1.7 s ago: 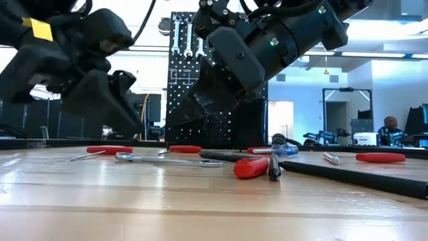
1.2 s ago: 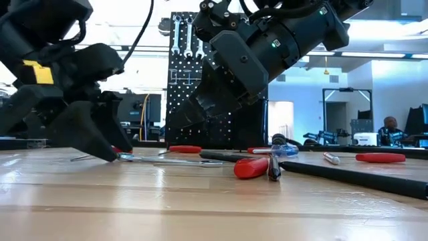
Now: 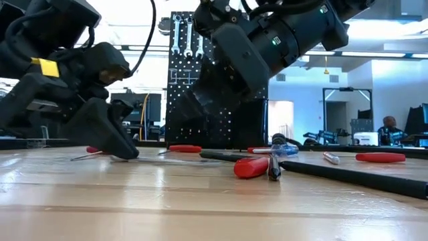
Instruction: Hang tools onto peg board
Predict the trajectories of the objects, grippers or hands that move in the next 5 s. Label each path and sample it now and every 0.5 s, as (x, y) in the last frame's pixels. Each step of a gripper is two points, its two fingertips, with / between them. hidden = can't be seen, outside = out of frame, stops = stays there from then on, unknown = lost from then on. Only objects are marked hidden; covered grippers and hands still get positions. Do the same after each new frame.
large silver wrench: (165, 161) (151, 161) (145, 161) (144, 162) (142, 162) (141, 163) (140, 162) (140, 161) (140, 161) (150, 150) (197, 114)
large red T-handle hex key: (245, 167) (240, 172) stops
black-handled screwdriver: (274, 168) (281, 169) stops
left gripper: (130, 159)/(138, 154) (137, 137)/(143, 131) (118, 145)/(131, 138) (99, 158)/(117, 151) (90, 162)/(110, 155) (82, 167)/(102, 159) (81, 167)/(101, 160) (82, 167)/(101, 159) (83, 156)/(102, 150) (90, 106)/(101, 101) (98, 67)/(102, 61)
right gripper: (171, 119)/(169, 114) (165, 114)/(162, 108) (156, 129)/(153, 121) (151, 140)/(149, 132) (152, 140)/(149, 132) (152, 140)/(149, 133) (149, 153)/(145, 145) (145, 169)/(140, 161) (148, 168)/(143, 162) (155, 157)/(151, 150) (186, 114)/(183, 108)

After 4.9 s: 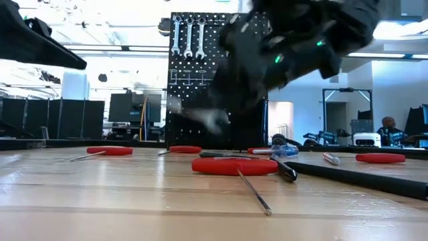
large silver wrench: (197, 114) hidden hidden hidden hidden hidden (239, 1) (234, 2) hidden hidden hidden
left gripper: (82, 69)/(86, 64) (159, 57)/(163, 51) (185, 21)/(184, 18) outside outside outside outside outside outside outside (215, 0)/(213, 0)
right gripper: (186, 114)/(183, 108) outside outside outside outside outside (235, 0)/(237, 0) (228, 2)/(229, 0) (218, 7)/(218, 2) (209, 10)/(209, 4) (206, 0)/(206, 0)

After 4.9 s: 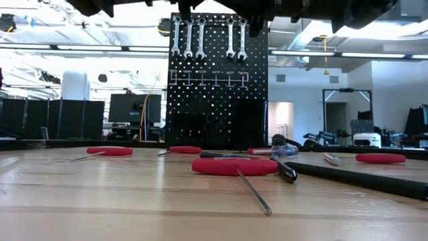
large silver wrench: hidden hidden hidden (213, 0) (210, 5) (212, 16) (213, 23) (210, 27) (209, 31) (212, 33) (212, 37)
left gripper: (215, 0)/(213, 0) (218, 0)/(216, 0) (219, 0)/(218, 0) (215, 0)/(215, 0) (213, 7)/(212, 5) (217, 20)/(217, 16) (220, 26)/(220, 23) (216, 30)/(216, 27) (209, 36)/(213, 29) (211, 44)/(215, 31) (216, 54)/(218, 40)

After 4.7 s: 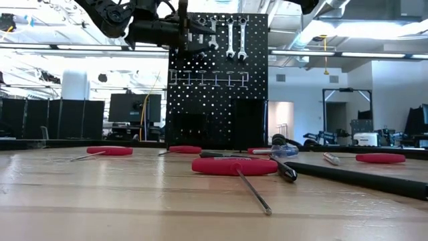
small red T-handle hex key: (106, 152) (106, 152) (106, 152) (106, 152) (106, 152) (106, 152) (106, 152) (106, 152) (108, 152) (124, 138) (149, 78)
left gripper: (214, 48)/(216, 33) (217, 58)/(219, 45) (205, 40)/(210, 26) (167, 84)/(171, 77) (168, 111)/(172, 107) (151, 123)/(158, 118) (105, 133)/(117, 126) (83, 144)/(97, 138) (93, 154)/(105, 148) (111, 139)/(119, 135) (137, 79)/(141, 75)
right gripper: outside outside outside (266, 96)/(263, 91) (293, 93)/(290, 88) (298, 96)/(295, 91) (275, 104)/(272, 99) (259, 108)/(256, 103) stops

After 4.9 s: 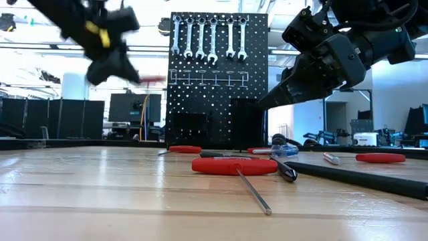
small red T-handle hex key: (148, 82) (151, 60) (154, 35) (161, 11) (176, 32) (174, 35) (170, 38) (171, 41) stops
left gripper: (136, 84)/(140, 80) (141, 61)/(146, 57) (147, 35)/(151, 31) (154, 9)/(157, 4) (167, 27)/(170, 22) (166, 29)/(169, 24) (163, 32)/(166, 26) (163, 35)/(166, 30) stops

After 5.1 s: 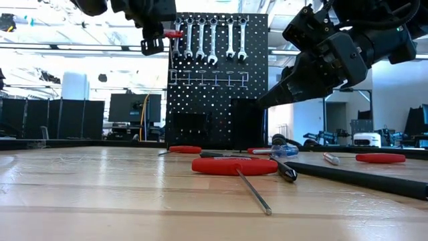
large silver wrench: (213, 41) (212, 41) (212, 41) (212, 41) (221, 35) stops
small red T-handle hex key: (171, 43) (170, 52) (169, 61) (172, 44) (181, 30) (177, 26) (174, 22) (161, 13) (162, 14) hidden hidden
left gripper: (163, 37)/(165, 31) (162, 45)/(165, 40) (161, 54)/(165, 48) (163, 37)/(166, 31) (169, 23)/(172, 18) (167, 20)/(169, 14) (165, 17)/(166, 9) (149, 9)/(151, 2) (149, 9)/(151, 3) (137, 25)/(139, 20) (125, 41)/(128, 37)
right gripper: (259, 108)/(256, 103) (259, 108)/(256, 103) (259, 108)/(256, 102) (259, 108)/(256, 102) (255, 104)/(252, 98) outside outside (179, 5)/(181, 0) (163, 10)/(167, 0) (167, 6)/(171, 0) (172, 3)/(174, 0)

